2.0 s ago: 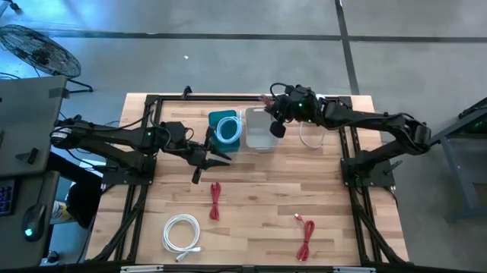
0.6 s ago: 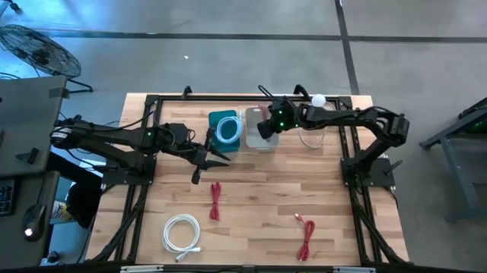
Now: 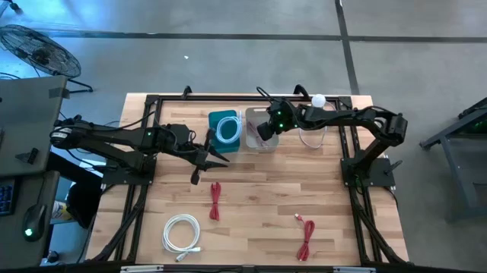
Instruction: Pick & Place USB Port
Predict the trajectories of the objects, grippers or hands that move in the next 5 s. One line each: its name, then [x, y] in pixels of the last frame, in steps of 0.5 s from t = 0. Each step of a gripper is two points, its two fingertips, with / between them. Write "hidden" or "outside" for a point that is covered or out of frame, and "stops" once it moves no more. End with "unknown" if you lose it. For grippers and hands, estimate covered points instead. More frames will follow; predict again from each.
robot's left gripper: [229, 162]/[228, 166] [228, 163]/[226, 167] [228, 163]/[226, 167] [227, 163]/[226, 167] [230, 155]/[229, 159] [236, 157]/[235, 162] [242, 160]/[241, 164] [240, 169]/[239, 173] [239, 172]/[238, 176] [239, 172]/[238, 176] [237, 177]/[236, 182]
robot's right gripper: [258, 131]/[263, 129] [258, 147]/[258, 143] [279, 177]/[275, 169] [296, 196]/[293, 188] [305, 209]/[301, 202] [317, 214]/[312, 205] [320, 220]/[313, 211] [315, 227]/[307, 218] [313, 234]/[304, 225] [314, 238]/[305, 229] [314, 243]/[305, 235]

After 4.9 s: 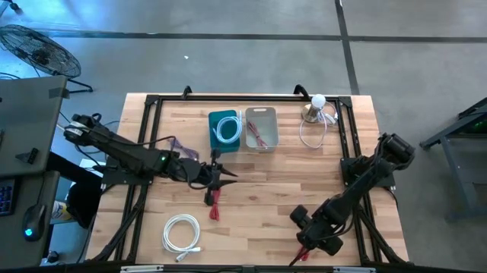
red USB cable: [305, 238] [305, 238] [305, 238] [301, 234] [289, 218] [276, 184] [265, 141] [261, 130] [258, 127] [256, 124] [259, 119]
robot's left gripper: [237, 177]/[237, 181] [234, 183]/[234, 187] [232, 193]/[232, 197] [234, 195]/[234, 199] [234, 195]/[233, 199] [233, 185]/[233, 189] [236, 173]/[236, 176] [235, 165]/[235, 168] [235, 165]/[235, 168] [236, 171]/[236, 175] [236, 176]/[235, 180]
robot's right gripper: [314, 243]/[305, 234] [313, 246]/[304, 237] [313, 244]/[304, 236] [304, 238]/[303, 237] [289, 223]/[288, 223] [272, 181]/[272, 180] [263, 137]/[263, 136] [258, 121]/[258, 120] [256, 123]/[256, 122] [257, 124]/[257, 124] [260, 119]/[260, 119]

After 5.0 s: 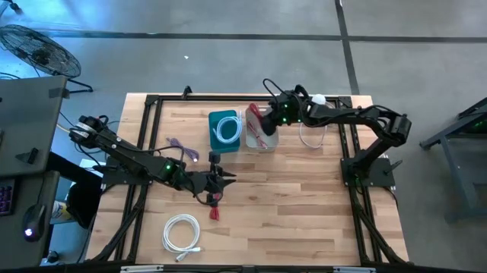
red USB cable: [259, 119] [260, 126] [259, 131] stops
robot's left gripper: [236, 176]/[235, 180] [233, 177]/[233, 181] [232, 179]/[232, 183] [229, 182]/[228, 185] [206, 172]/[206, 176] [184, 148]/[183, 152] [177, 139]/[176, 142] [178, 141]/[177, 144] [179, 135]/[179, 143] [179, 135]/[178, 144] [177, 144]/[176, 153]
robot's right gripper: [260, 119]/[260, 119] [260, 127]/[260, 126] [258, 127]/[261, 126] [245, 138]/[246, 136] [253, 172]/[251, 168] [261, 196]/[258, 191] [262, 198]/[258, 193] [262, 198]/[258, 193] [265, 205]/[261, 200] stops

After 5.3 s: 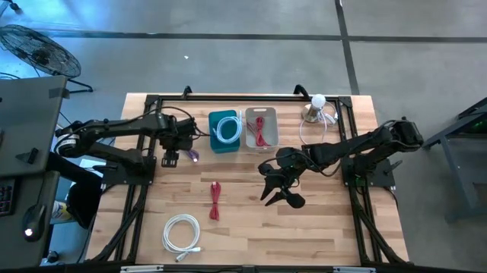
robot's left gripper: [177, 147]/[175, 156] [175, 144]/[174, 153] [181, 141]/[181, 149] [180, 145]/[180, 153] [191, 146]/[188, 154] [191, 147]/[187, 155] [191, 148]/[185, 156] [188, 150]/[181, 156] [185, 149]/[185, 149] [196, 145]/[196, 145] [201, 144]/[201, 144]

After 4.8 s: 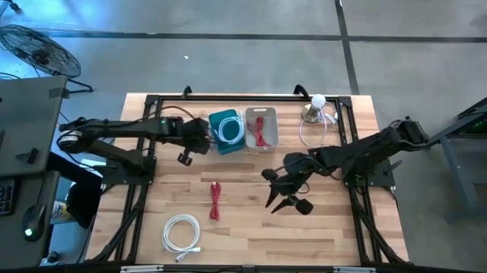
purple USB cable: hidden [207, 143] [216, 157] [219, 161] [225, 165] [233, 167] [239, 169] stops
robot's left gripper: [204, 144]/[204, 145] [205, 145]/[205, 145] [216, 158]/[216, 158] [219, 161]/[219, 161] [228, 166]/[228, 166] [235, 171]/[235, 171] [242, 170]/[242, 170] stops
robot's right gripper: [271, 212]/[267, 207] [269, 194]/[267, 188] [264, 170]/[263, 164] [259, 171]/[258, 164] [252, 172]/[251, 158] [248, 175]/[246, 161] [247, 176]/[245, 162] [247, 173]/[245, 159] [247, 174]/[245, 161] [246, 174]/[243, 162] [232, 176]/[231, 175]

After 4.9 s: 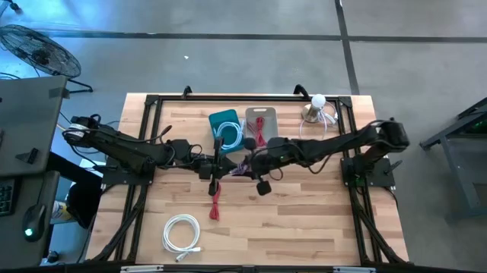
purple USB cable: [241, 169] [241, 172] [241, 171] [242, 171] [244, 166] [248, 146] [251, 125] [255, 108] [259, 114] [264, 124] [268, 131]
robot's left gripper: [243, 171]/[243, 171] [243, 173]/[243, 173] [243, 173]/[243, 173] [242, 172]/[242, 174] [236, 154]/[235, 165] [217, 149]/[215, 160] [216, 153]/[214, 164] [216, 156]/[213, 166] [216, 156]/[213, 167] [215, 161]/[211, 171] [214, 161]/[211, 171]
robot's right gripper: [233, 175]/[232, 172] [232, 176]/[232, 176] [234, 175]/[234, 175] [237, 171]/[237, 171] [240, 170]/[240, 170] [247, 144]/[247, 144] [251, 122]/[251, 122] [255, 124]/[255, 124] [256, 129]/[256, 129] [258, 133]/[258, 133] [257, 134]/[259, 133]

